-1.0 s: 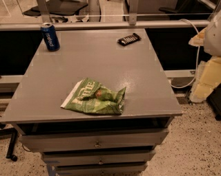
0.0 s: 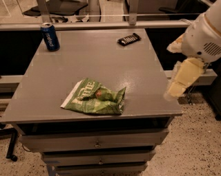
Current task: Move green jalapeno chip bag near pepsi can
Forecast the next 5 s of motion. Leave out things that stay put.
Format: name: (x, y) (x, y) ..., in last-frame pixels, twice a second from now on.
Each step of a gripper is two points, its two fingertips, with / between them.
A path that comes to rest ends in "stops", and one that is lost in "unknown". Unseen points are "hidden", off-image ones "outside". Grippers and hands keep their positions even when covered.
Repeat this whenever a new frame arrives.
green jalapeno chip bag: (95, 98) (95, 98) (95, 98) (95, 98) (95, 98) (95, 97) (95, 93) (102, 82) (111, 65) (102, 60) (94, 52)
robot gripper: (169, 98)/(168, 49) (137, 101)/(142, 52) (108, 113)/(117, 58) (96, 125)/(105, 72) (91, 130)/(99, 81) (93, 117)/(99, 84) (95, 102)/(98, 87) (101, 87)/(104, 74) (109, 68)/(113, 57) (101, 63)/(104, 52) (93, 55)/(96, 45)

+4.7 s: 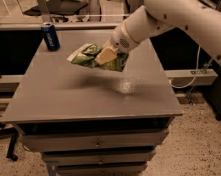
green jalapeno chip bag: (99, 58) (92, 49) (85, 40) (80, 40) (76, 41) (74, 43) (70, 46) stops
robot gripper: (98, 62)/(101, 51) (91, 52)/(94, 43) (84, 43)/(86, 34) (79, 43)/(81, 35) (75, 44)/(78, 36) (72, 46)/(75, 37) (69, 47)/(73, 37) (68, 53)/(77, 33) (72, 54)/(82, 31) (88, 54)/(101, 31) (105, 56)/(120, 33)

